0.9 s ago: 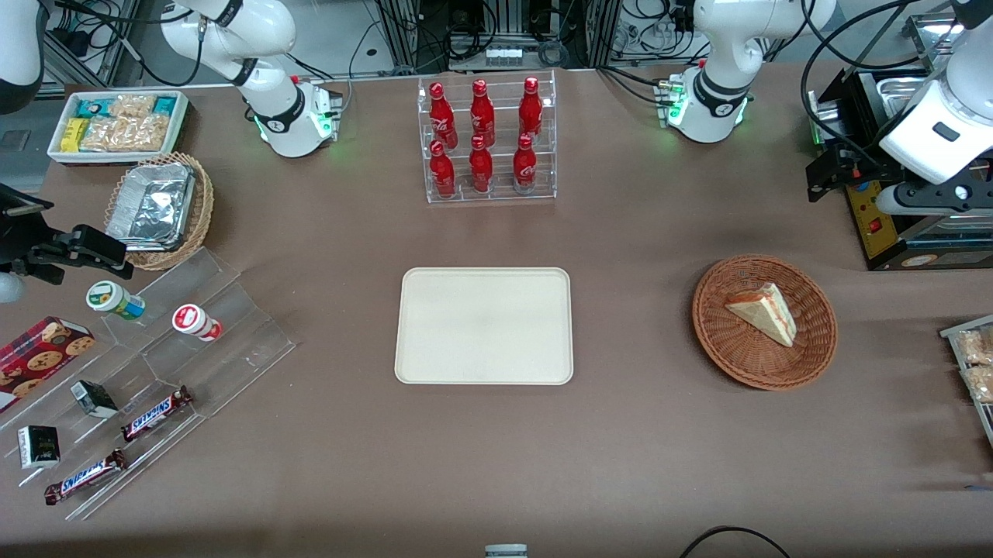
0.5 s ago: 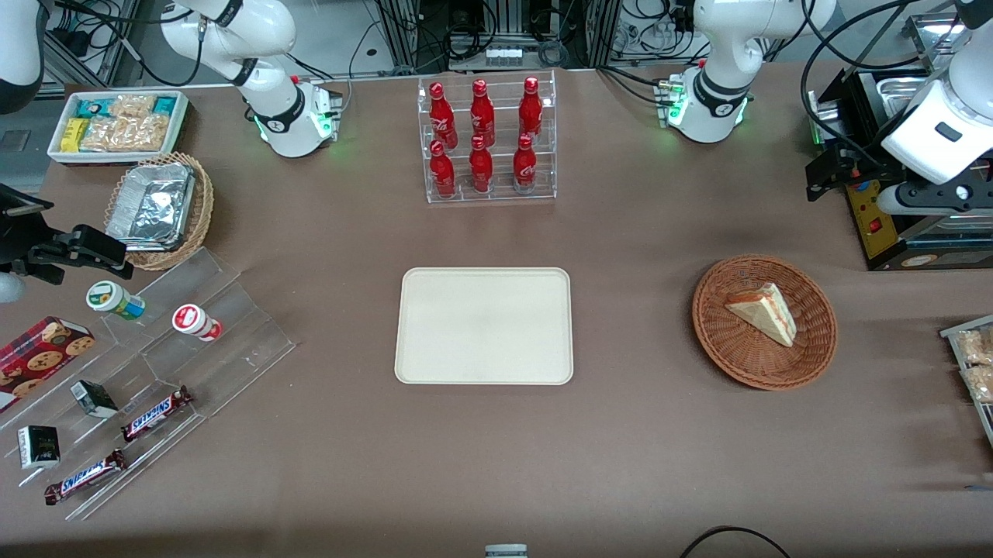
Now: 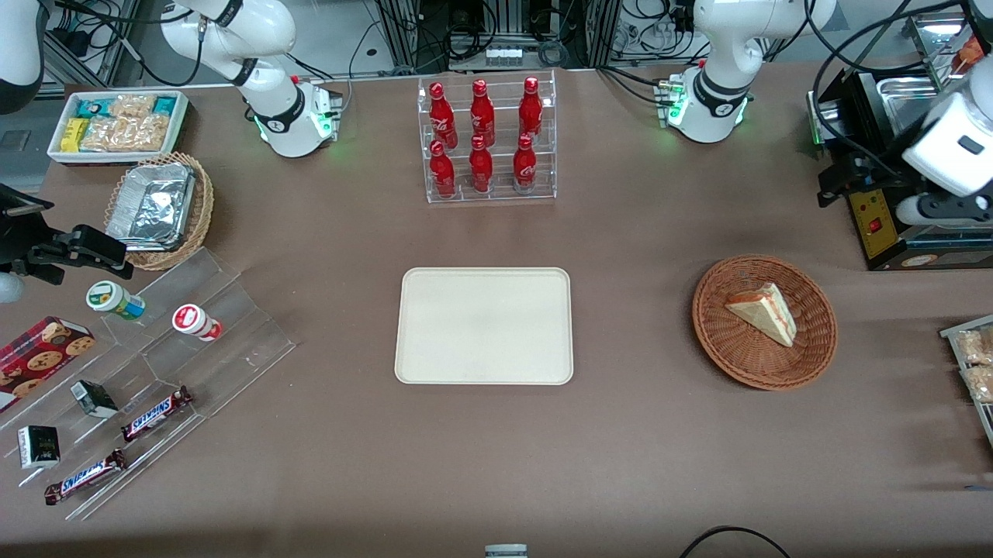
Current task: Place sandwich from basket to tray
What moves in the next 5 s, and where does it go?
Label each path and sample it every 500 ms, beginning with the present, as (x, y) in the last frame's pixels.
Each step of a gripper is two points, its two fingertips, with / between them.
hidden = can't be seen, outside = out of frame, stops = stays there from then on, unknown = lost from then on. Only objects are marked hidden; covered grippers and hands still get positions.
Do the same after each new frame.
triangular sandwich: (763, 313) (763, 313) (763, 313) (763, 313) (763, 313) (763, 313) (763, 311) (763, 311) (720, 330) (627, 339) (570, 328)
gripper: (824, 202)/(888, 200) (816, 243)/(870, 231) (790, 281)/(833, 259) (783, 302)/(813, 274) (766, 318)/(788, 286) (747, 319)/(768, 290) (751, 310)/(764, 292) (751, 307)/(762, 293) (720, 325)/(733, 314) (617, 319)/(631, 313) (544, 301)/(560, 300)

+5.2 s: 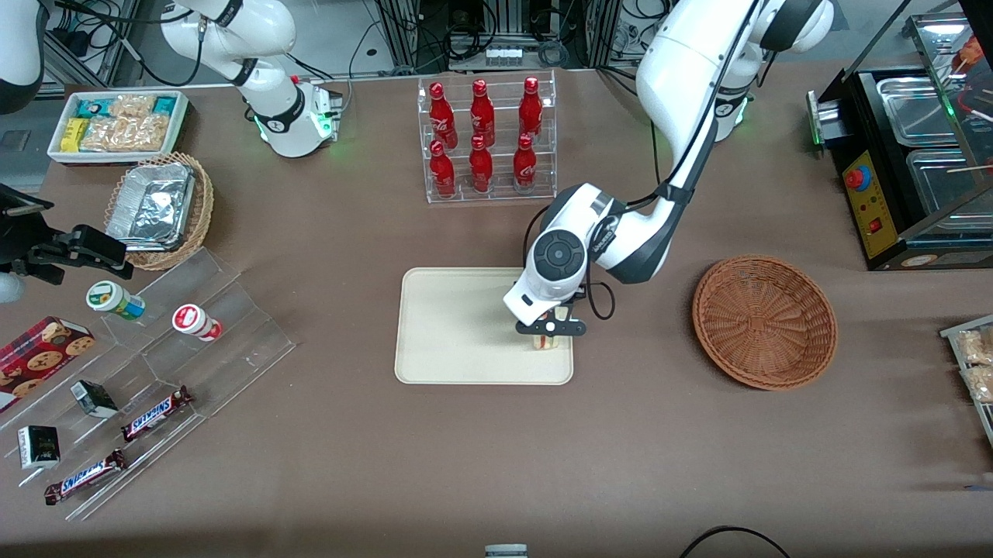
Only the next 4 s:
gripper: (540, 299)/(557, 299) (532, 311)/(548, 312) (528, 310)/(546, 311) (521, 313)/(548, 314) (559, 313)/(607, 310) (693, 320)/(743, 303) (789, 269)/(846, 255) (818, 216)/(882, 209) (821, 201)/(887, 196)

